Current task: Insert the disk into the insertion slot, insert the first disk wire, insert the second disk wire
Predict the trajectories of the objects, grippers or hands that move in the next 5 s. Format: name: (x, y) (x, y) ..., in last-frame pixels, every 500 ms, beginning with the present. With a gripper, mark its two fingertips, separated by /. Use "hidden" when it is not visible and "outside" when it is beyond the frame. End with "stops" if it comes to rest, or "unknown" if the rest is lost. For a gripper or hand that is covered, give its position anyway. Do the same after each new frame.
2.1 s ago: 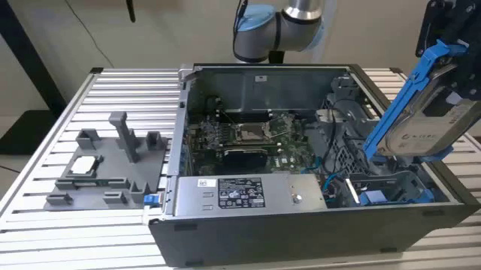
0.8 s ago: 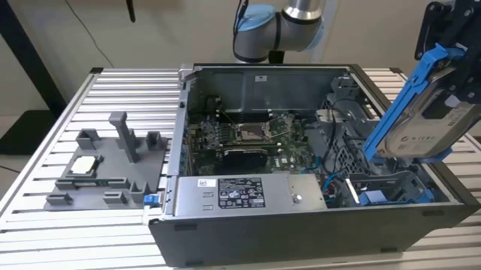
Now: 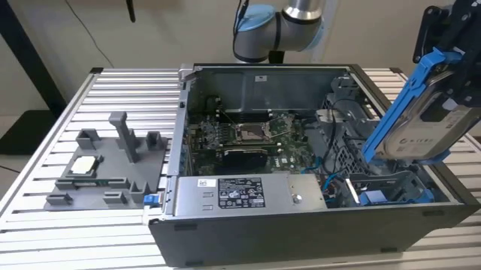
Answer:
hard disk in blue caddy: (437, 113) (435, 115) (433, 118) (430, 122) (430, 123) (429, 124) (429, 125) (427, 127) (425, 129) stops
gripper: (417, 107)/(429, 119) (415, 111)/(426, 123) (412, 114)/(424, 127) (411, 117)/(422, 129) (410, 117)/(422, 130) (410, 118)/(421, 130) (409, 119)/(420, 132) (407, 122)/(418, 134) (405, 124)/(416, 137) (404, 126)/(415, 138) (403, 128)/(413, 140)

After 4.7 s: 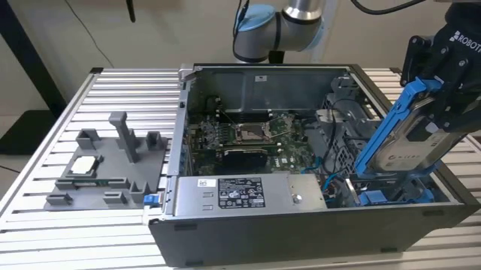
hard disk in blue caddy: (424, 131) (423, 133) (422, 135) (420, 137) (419, 138) (418, 140) (417, 142) (415, 144) (413, 147) (409, 151) (407, 150)
gripper: (404, 127)/(414, 139) (403, 128)/(413, 141) (402, 130)/(412, 142) (400, 132)/(410, 144) (398, 134)/(408, 147) (397, 135)/(406, 147) (397, 136)/(407, 148) (397, 139)/(407, 151) (396, 143)/(406, 155) (393, 146)/(403, 158) (392, 144)/(401, 156)

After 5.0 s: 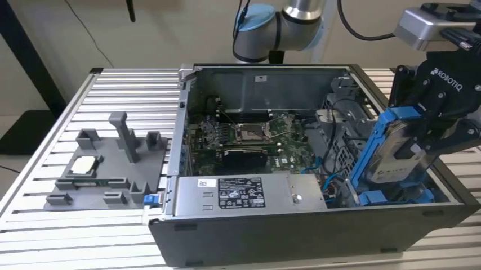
hard disk in blue caddy: (407, 150) (404, 158) (402, 163) stops
gripper: (392, 144)/(401, 156) (393, 144)/(403, 156) (398, 143)/(408, 155) (398, 143)/(408, 155) (398, 138)/(411, 154) (397, 136)/(411, 154) (397, 133)/(414, 154) (398, 130)/(416, 151) (402, 126)/(418, 146) (412, 118)/(423, 131) (415, 115)/(426, 127)

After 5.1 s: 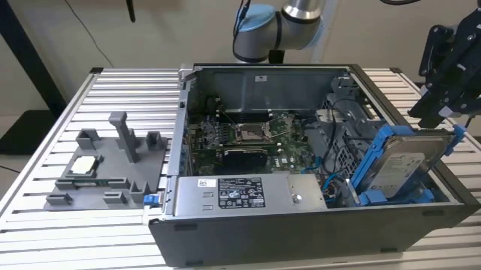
hard disk in blue caddy: (400, 164) (400, 164) (397, 168) (389, 179) (380, 193) stops
gripper: (415, 116)/(425, 128) (413, 124)/(419, 131) (412, 131)/(415, 133) (409, 137)/(411, 140) (415, 129)/(417, 132) (411, 127)/(413, 130) (402, 130)/(404, 132) (394, 133)/(396, 136) (392, 136)/(394, 138) stops

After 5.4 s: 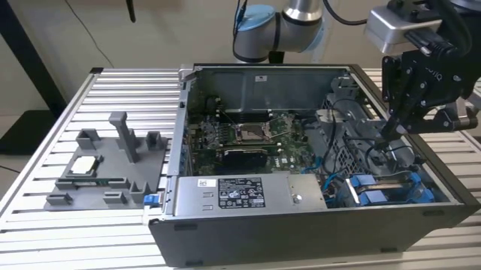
gripper: (388, 134)/(390, 137) (387, 135)/(389, 137) (385, 134)/(390, 140) (382, 131)/(391, 144) (381, 130)/(392, 147) (379, 131)/(389, 147) (377, 133)/(387, 149) (376, 133)/(387, 149) (376, 134)/(386, 150) (376, 135)/(385, 151) (377, 141)/(382, 148)

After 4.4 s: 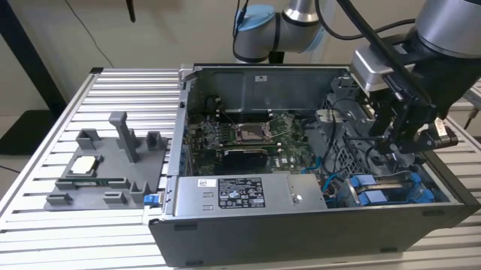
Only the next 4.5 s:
black disk cable with connector: (371, 140) (371, 140) (371, 140) (371, 141) (373, 142) (374, 143) (375, 144) (377, 146) stops
gripper: (375, 135)/(386, 151) (377, 140)/(382, 149) (378, 142)/(381, 147) (379, 143)/(383, 148) (384, 145)/(387, 150) (387, 147)/(390, 152) (387, 150)/(391, 155) (389, 153)/(392, 158) (391, 156)/(395, 161) (392, 159)/(396, 164)

